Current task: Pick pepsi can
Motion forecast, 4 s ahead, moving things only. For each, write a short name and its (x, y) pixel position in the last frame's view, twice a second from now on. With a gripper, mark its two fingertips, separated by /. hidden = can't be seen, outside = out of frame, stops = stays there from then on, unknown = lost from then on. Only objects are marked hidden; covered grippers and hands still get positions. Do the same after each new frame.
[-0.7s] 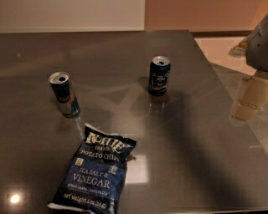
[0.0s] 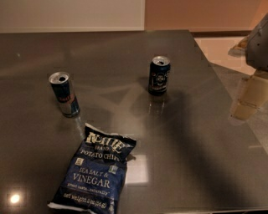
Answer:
dark blue Pepsi can: (159, 76) (159, 76) (159, 76) (159, 76) (159, 76) (159, 75) (159, 72) (156, 64) (154, 53)
robot gripper: (236, 122)/(230, 53) (202, 108)/(200, 54) (182, 98)/(183, 53) (170, 91)/(174, 52) (162, 85)/(168, 53) (157, 80)/(163, 54) (155, 73)/(160, 59) (153, 65)/(157, 50) (150, 53)/(154, 37)

